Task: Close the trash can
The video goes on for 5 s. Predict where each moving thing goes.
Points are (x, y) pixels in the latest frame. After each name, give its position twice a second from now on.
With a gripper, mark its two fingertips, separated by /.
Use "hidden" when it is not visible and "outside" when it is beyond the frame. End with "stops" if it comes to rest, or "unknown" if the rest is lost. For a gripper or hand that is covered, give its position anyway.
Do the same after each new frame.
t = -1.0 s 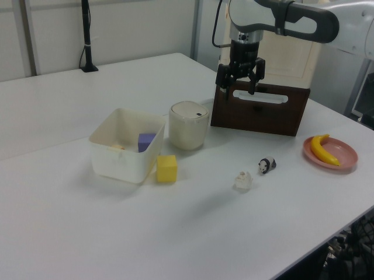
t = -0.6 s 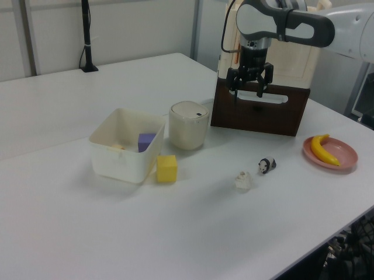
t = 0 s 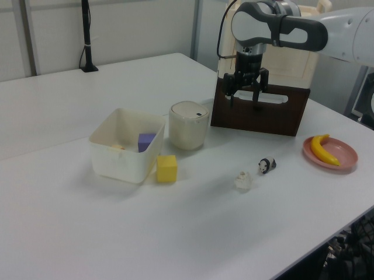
gripper: (254, 101)/(231, 105) (237, 108)/(215, 113) (221, 119)/(206, 123) (212, 129)/(198, 134) (203, 114)/(188, 118) (205, 103)/(191, 105) (203, 102)/(189, 104) (206, 104)/(191, 106) (207, 105)/(193, 107) (213, 113)/(198, 117) (213, 113)/(197, 116)

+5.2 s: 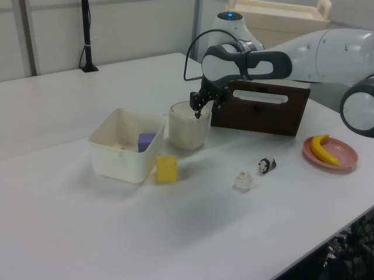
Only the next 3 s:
gripper: (213, 113)/(197, 116) (213, 112)/(197, 116) (213, 112)/(197, 116) (211, 113)/(199, 116) (209, 115)/(201, 117) (236, 108)/(214, 115) (239, 108)/(216, 114)

